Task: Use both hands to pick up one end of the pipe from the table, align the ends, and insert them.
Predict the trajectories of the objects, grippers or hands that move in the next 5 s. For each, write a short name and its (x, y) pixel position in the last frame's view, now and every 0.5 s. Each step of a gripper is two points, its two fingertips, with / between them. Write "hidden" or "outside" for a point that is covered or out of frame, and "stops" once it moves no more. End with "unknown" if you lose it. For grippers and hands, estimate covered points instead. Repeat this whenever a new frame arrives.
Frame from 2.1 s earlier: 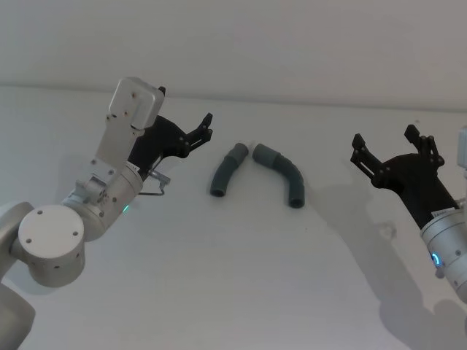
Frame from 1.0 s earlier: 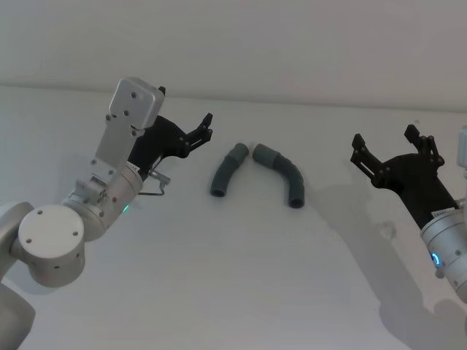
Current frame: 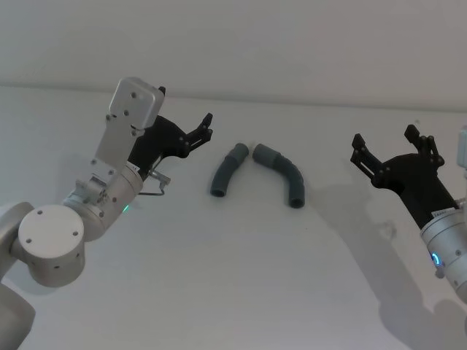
robot's left gripper: (165, 90)/(210, 117) (176, 85)/(219, 113) (202, 101)/(239, 129) (206, 125)/(242, 150) (207, 139)/(242, 164) (210, 144)/(244, 169) (209, 147)/(243, 172) (207, 149)/(241, 174) (206, 150)/(240, 174) (200, 139)/(237, 159) (202, 136)/(240, 155)
robot's right gripper: (357, 136)/(408, 126) (358, 130)/(409, 120) (352, 128)/(401, 118) (325, 138)/(371, 129) (300, 149)/(345, 138) (288, 161)/(332, 149) (282, 173)/(324, 160) (274, 178)/(316, 164) (268, 179)/(309, 165) stops

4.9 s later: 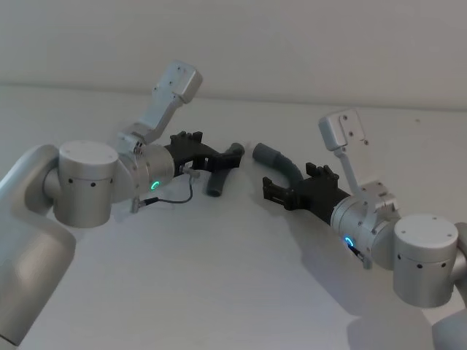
gray hose with white connector: (225, 168) (225, 168) (223, 168) (221, 167) (219, 165) (217, 164) (215, 164) (213, 162) (211, 155) (210, 145) (224, 141)
gray hose with wide socket: (283, 169) (283, 169) (283, 170) (283, 170) (282, 173) (282, 174) (282, 174) (284, 171) (294, 165) (313, 159) (333, 152)
robot's left gripper: (202, 136)/(239, 154) (208, 142)/(243, 162) (205, 147)/(239, 170) (206, 148)/(234, 169) (206, 149)/(231, 168) (208, 150)/(229, 167) (209, 152)/(227, 166) (210, 153)/(225, 164) (207, 145)/(219, 156) (209, 134)/(219, 146) (224, 131)/(231, 146)
robot's right gripper: (265, 181)/(306, 165) (268, 179)/(309, 164) (270, 179)/(311, 165) (275, 177)/(307, 166) (285, 174)/(298, 170) (287, 174)/(296, 171) (288, 174)/(296, 171) (289, 172)/(297, 170) (297, 161)/(304, 158) (320, 155)/(327, 152) (339, 146)/(346, 143)

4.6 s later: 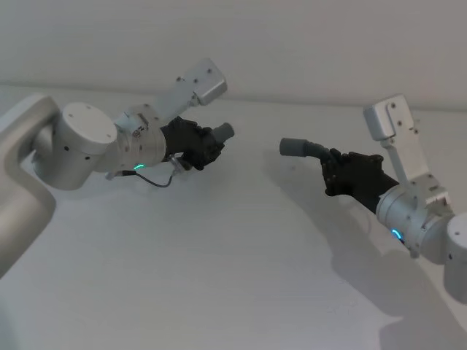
gray hose with white connector: (210, 143) (227, 141) (244, 139) (253, 137) (249, 132) (239, 122) (235, 118) stops
gray hose with wide socket: (317, 157) (337, 151) (357, 144) (369, 139) (373, 140) (376, 148) (361, 142) (344, 130) (336, 123) (331, 119) (328, 116)
robot's left gripper: (211, 133)/(220, 146) (228, 131)/(234, 147) (253, 126)/(256, 145) (265, 126)/(267, 146) (257, 119)/(259, 140) (247, 109)/(248, 129) (243, 106)/(244, 127) stops
robot's right gripper: (324, 154)/(331, 151) (342, 144)/(349, 141) (369, 138)/(376, 134) (378, 136)/(385, 132) (385, 136)/(391, 132) (389, 149)/(395, 144) (371, 139)/(377, 134) (355, 126)/(361, 122) (347, 119)/(352, 115) (340, 115)/(346, 110) (336, 112)/(341, 108)

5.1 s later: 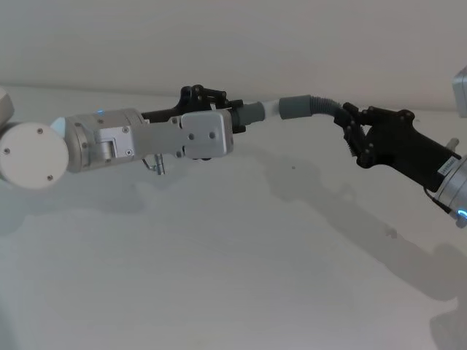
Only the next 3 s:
robot's right gripper: (337, 111)/(342, 107) (342, 106)/(347, 102) (339, 107)/(344, 103) (334, 115)/(339, 111) (332, 120)/(337, 115) stops

